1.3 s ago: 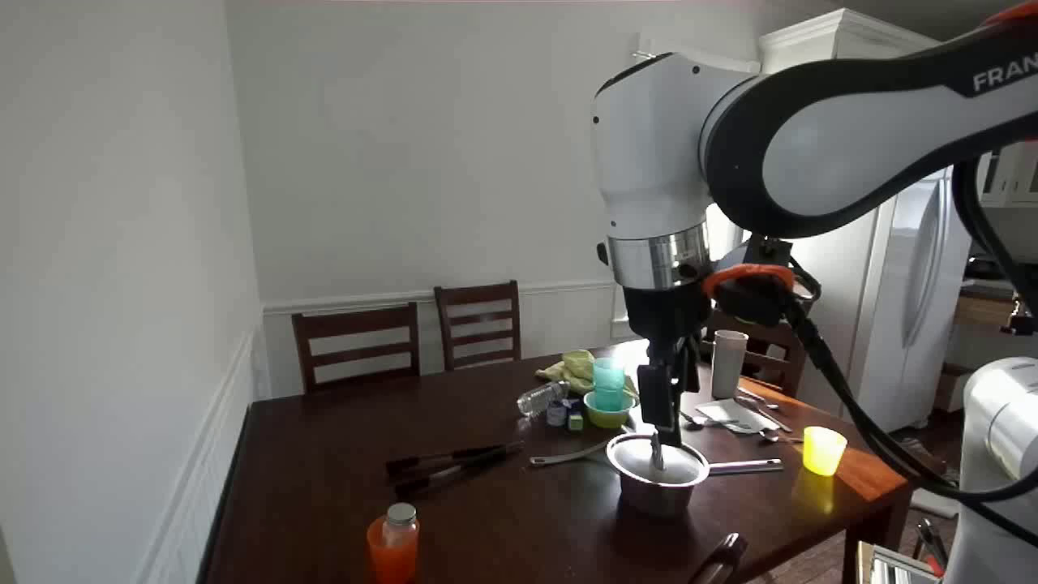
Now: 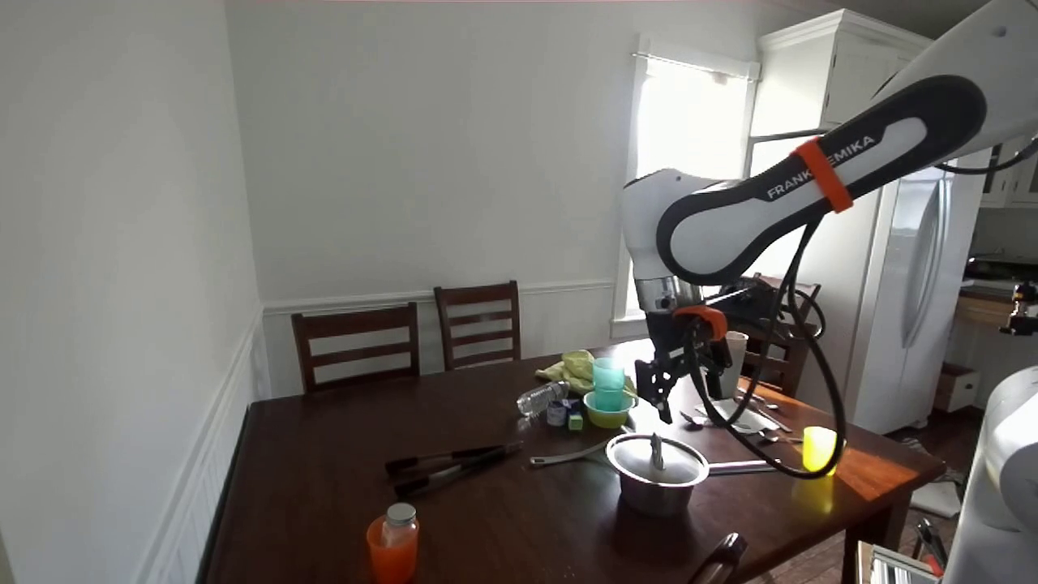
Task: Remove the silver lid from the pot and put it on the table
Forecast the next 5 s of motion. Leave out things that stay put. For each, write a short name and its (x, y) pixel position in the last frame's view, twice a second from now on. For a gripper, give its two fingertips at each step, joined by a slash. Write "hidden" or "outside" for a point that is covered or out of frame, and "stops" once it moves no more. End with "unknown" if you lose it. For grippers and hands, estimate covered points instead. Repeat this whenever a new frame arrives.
silver pot lid: (657, 459) (657, 459) (657, 459) (657, 459) (657, 459) (657, 459) (653, 457) (656, 446) (686, 428) (721, 421) (737, 435)
gripper: (713, 396)/(667, 418) (721, 419)/(670, 425) (723, 424)/(672, 428) (706, 432)/(659, 430) (690, 435)/(646, 432) (667, 444)/(630, 441) (655, 448)/(642, 447) (656, 442)/(652, 442) (680, 410)/(676, 410) (724, 410)/(720, 410) (739, 430)/(735, 429)

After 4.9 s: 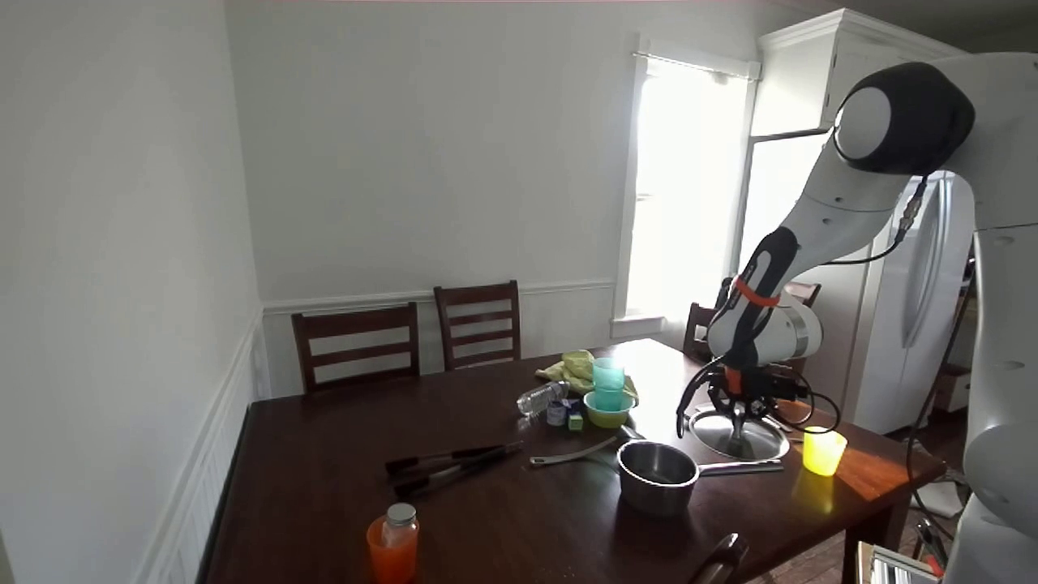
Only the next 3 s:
silver pot lid: (738, 433) (734, 440) (730, 447) (727, 454) stops
gripper: (738, 427)/(734, 426) (738, 431)/(734, 430) (729, 440)/(725, 439) (730, 448)/(727, 447) (732, 455)/(722, 452) (743, 443)/(712, 435) (767, 408)/(726, 400)

